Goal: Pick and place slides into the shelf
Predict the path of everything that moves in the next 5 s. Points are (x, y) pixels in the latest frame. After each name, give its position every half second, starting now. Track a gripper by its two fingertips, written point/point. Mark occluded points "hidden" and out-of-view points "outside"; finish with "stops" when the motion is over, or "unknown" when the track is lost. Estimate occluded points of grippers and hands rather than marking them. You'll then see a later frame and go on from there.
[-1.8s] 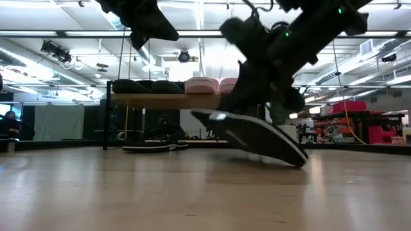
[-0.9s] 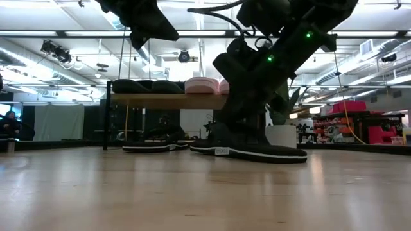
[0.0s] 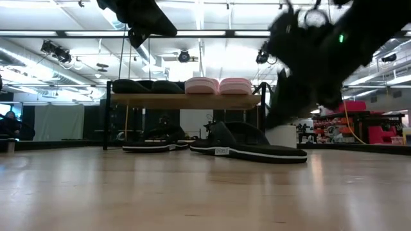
black sandal with white stripe: (247, 144) (228, 143) (213, 142) (207, 142) (202, 141) (199, 141) (199, 141) (201, 140) (203, 140) stops
black sandal with white stripe: (155, 140) (155, 140) (147, 141) (141, 141) stops
robot's left gripper: (175, 33)/(175, 32) (175, 34)/(175, 32) (175, 33)/(175, 33) (176, 33)/(176, 32) (176, 33)/(176, 32) (174, 30)/(174, 29) (173, 29)/(172, 27) (173, 29)/(173, 28) (173, 27)/(173, 27) (162, 30)/(162, 27) outside
robot's right gripper: (261, 123)/(261, 123) (251, 155)/(251, 155) (218, 149)/(218, 149) (220, 160)/(220, 160) (189, 143)/(189, 143) (179, 136)/(179, 136) (168, 139)/(168, 139) (181, 146)/(181, 146) (184, 143)/(184, 143) (194, 34)/(194, 34) outside

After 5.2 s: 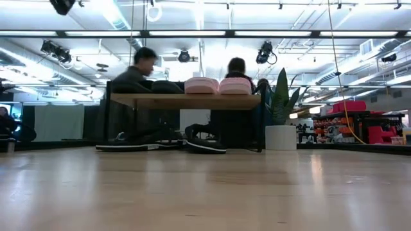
robot's left gripper: outside outside outside (95, 7)/(93, 3) (96, 13)/(95, 10) (97, 21)/(95, 18) (97, 30)/(96, 27) stops
robot's right gripper: outside outside (335, 12)/(334, 14) (339, 20)/(337, 21) (338, 21)/(337, 22) (335, 25)/(334, 26) stops

